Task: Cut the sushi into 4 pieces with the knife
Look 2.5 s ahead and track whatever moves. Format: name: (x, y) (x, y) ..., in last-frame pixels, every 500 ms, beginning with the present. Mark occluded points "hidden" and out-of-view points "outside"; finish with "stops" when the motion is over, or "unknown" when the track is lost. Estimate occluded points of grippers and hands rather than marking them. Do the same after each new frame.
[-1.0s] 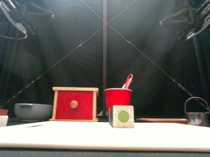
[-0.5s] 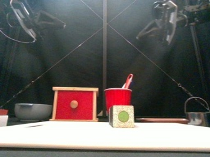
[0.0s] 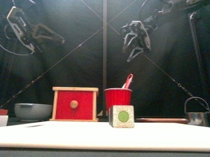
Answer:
blue-handled utensil: (120, 96) (120, 96) (124, 96) stops
robot's left gripper: (53, 36) (50, 34) (50, 35) (49, 35) (49, 37) (49, 39)
robot's right gripper: (131, 49) (127, 66) (127, 71) (127, 74) (126, 74) (124, 73)

